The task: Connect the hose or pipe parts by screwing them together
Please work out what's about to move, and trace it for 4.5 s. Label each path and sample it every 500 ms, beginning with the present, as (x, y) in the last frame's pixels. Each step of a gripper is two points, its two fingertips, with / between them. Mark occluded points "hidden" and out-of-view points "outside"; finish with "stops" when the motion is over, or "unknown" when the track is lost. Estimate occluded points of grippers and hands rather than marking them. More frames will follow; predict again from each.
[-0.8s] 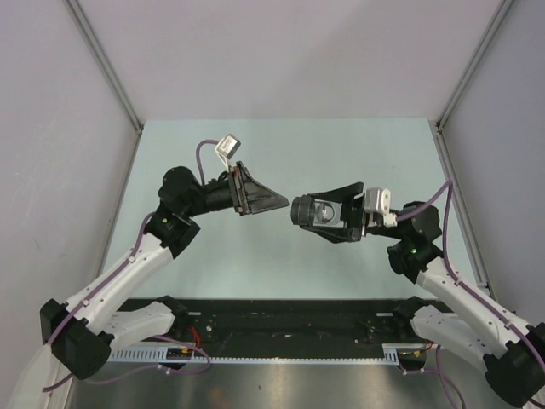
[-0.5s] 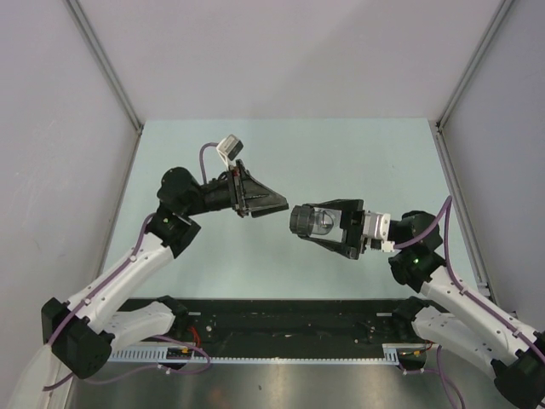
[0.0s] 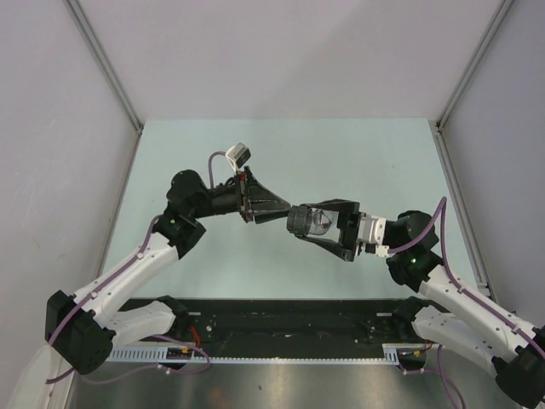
clear pipe fitting with grey collar: (311, 222) (309, 213) (307, 211) (303, 217) (319, 202) (327, 200) (321, 212) stops
robot's left gripper: (292, 210)/(291, 205) (294, 210)/(294, 210) (292, 210)/(292, 210) (295, 210)/(295, 210) (268, 182)/(283, 211) (219, 170)/(246, 180) (208, 190)/(235, 195) (214, 191)/(240, 197) (225, 189)/(248, 204) (225, 187)/(248, 205)
robot's right gripper: (298, 234)/(303, 206) (296, 226)/(303, 199) (295, 214)/(298, 194) (301, 212)/(301, 201) (308, 202)/(312, 193) (322, 190)/(339, 189) (303, 201)/(327, 198) (309, 184)/(337, 182) (311, 200)/(338, 196) (315, 203)/(340, 198)

